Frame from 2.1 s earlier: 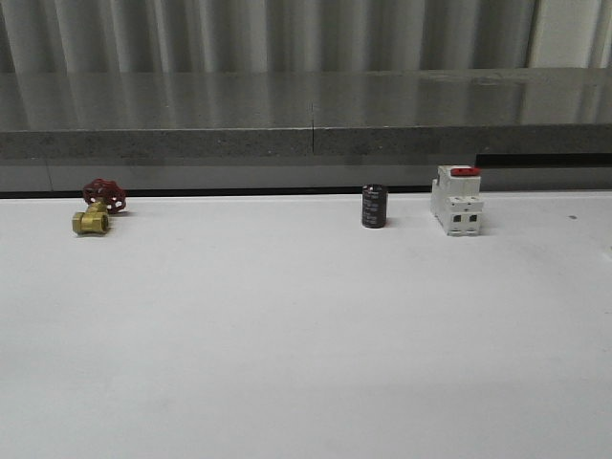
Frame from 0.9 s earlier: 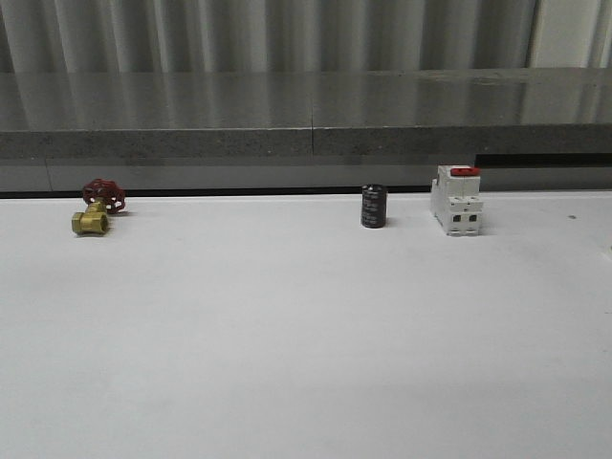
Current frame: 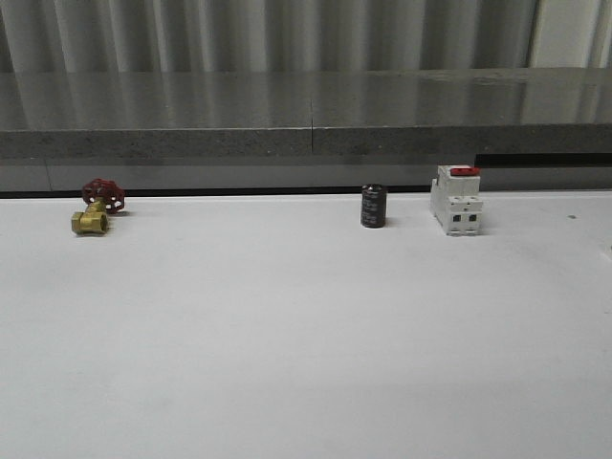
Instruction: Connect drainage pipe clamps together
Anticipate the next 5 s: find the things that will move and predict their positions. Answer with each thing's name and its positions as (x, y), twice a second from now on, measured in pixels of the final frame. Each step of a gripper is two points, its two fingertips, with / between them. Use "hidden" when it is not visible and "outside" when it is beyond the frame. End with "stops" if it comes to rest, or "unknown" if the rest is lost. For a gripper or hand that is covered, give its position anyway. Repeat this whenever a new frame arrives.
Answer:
white half-ring pipe clamp: hidden hidden hidden hidden hidden hidden hidden hidden (177, 252) (188, 272) (199, 292)
robot's left gripper: outside outside outside outside outside outside outside (7, 211)/(26, 209) (146, 265)/(164, 264) (167, 298)/(184, 297) (166, 307)/(185, 306)

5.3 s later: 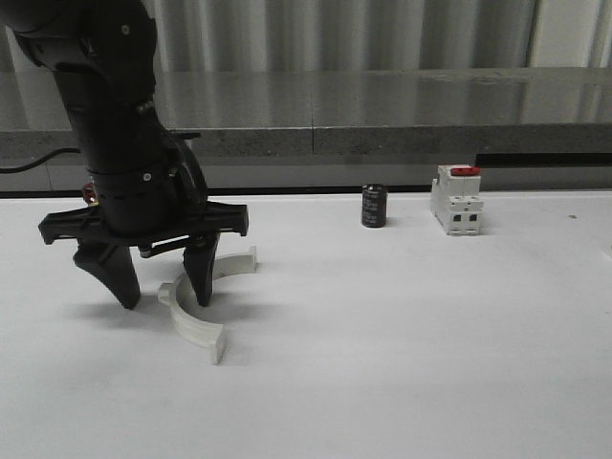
robot's left gripper: (143, 306)/(198, 305) (82, 146)/(143, 146) outside outside stops

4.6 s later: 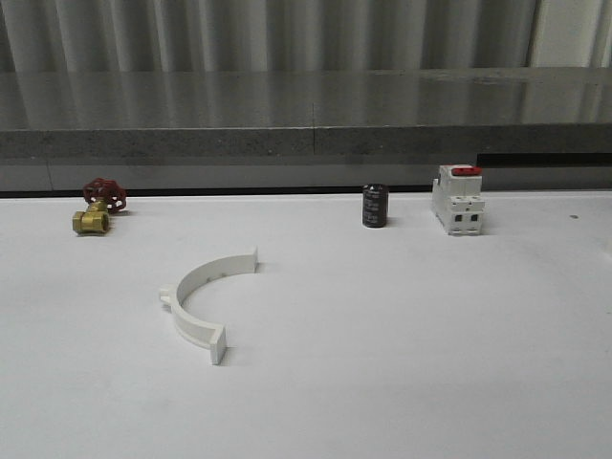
white half-ring pipe clamp: hidden hidden (582, 245) (454, 236) (349, 275) (305, 309) (287, 306) (273, 304) stops
robot's right gripper: outside outside outside (483, 235)/(509, 234) (368, 277)/(392, 278) (327, 309)/(351, 311) (308, 304)/(332, 307) (298, 311)/(321, 315) (298, 310)/(321, 314) (278, 301)/(330, 311) (362, 142)/(415, 144)

